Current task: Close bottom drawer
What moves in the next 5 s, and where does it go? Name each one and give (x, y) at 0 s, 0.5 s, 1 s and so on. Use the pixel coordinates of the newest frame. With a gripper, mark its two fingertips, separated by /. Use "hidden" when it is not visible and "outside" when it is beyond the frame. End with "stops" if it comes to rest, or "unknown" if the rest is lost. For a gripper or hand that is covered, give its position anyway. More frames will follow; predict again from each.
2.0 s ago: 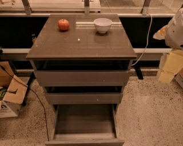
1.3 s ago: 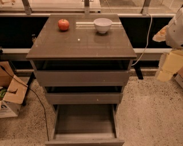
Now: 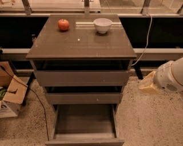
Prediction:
robot gripper with yellow fingers: (139, 84)/(139, 88) (136, 85)/(135, 88) (135, 89)/(134, 92) (128, 102)/(128, 105) (123, 115)/(123, 119) (119, 119)/(118, 122) (115, 122)/(114, 125) (112, 128)/(112, 130) (112, 133)/(111, 136) (111, 137)/(111, 139) (112, 138)/(111, 141)

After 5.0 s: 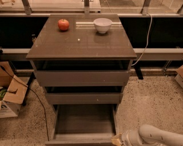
gray bottom drawer: (85, 125) (85, 125) (85, 125) (85, 124) (85, 124) (85, 124) (85, 123) (86, 119) (86, 115) (85, 112) (85, 109)
robot gripper with yellow fingers: (112, 138)/(111, 141) (110, 140)/(110, 143) (109, 142)/(109, 144) (108, 142)/(108, 144) (107, 143)/(107, 145) (107, 143)/(107, 145) (107, 143)/(107, 145) (105, 139)/(105, 141) (102, 134)/(102, 136) (99, 132)/(99, 134) (96, 126)/(96, 128)

